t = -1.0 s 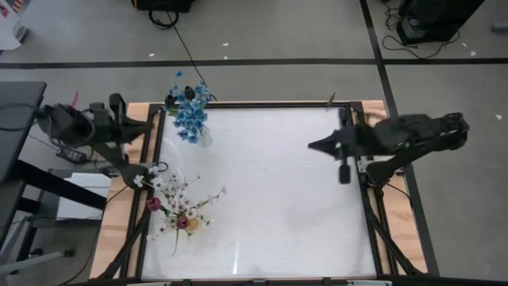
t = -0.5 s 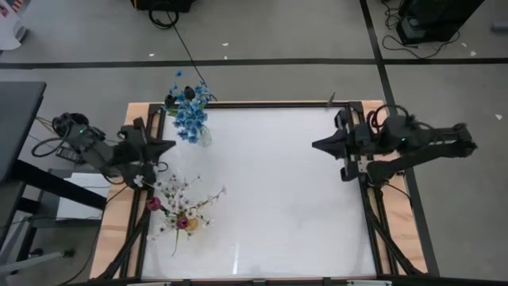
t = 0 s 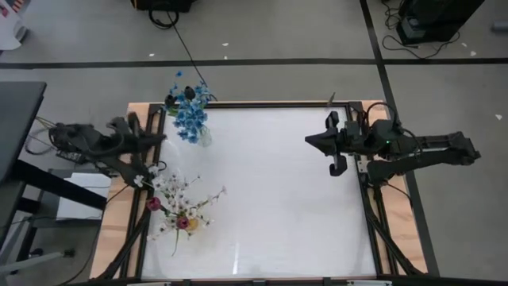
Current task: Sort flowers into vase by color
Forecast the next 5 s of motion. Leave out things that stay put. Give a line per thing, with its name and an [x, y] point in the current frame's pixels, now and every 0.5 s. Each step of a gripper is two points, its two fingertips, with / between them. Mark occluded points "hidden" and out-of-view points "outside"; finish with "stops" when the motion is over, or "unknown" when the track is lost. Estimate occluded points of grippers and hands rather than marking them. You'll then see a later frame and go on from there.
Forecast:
robot's left gripper: [167, 136]/[167, 136] [179, 149]/[179, 149] [187, 155]/[187, 155] [187, 155]/[187, 155] [197, 167]/[197, 167] [199, 166]/[199, 166] [199, 165]/[199, 165] [197, 155]/[197, 155] [197, 151]/[197, 151] [199, 163]/[199, 163] [199, 160]/[199, 161]
robot's right gripper: [306, 139]/[306, 139] [309, 137]/[309, 137] [302, 142]/[302, 142] [305, 149]/[305, 149] [305, 156]/[305, 156] [310, 157]/[310, 157] [315, 155]/[315, 155] [318, 153]/[318, 153] [318, 158]/[318, 158] stops

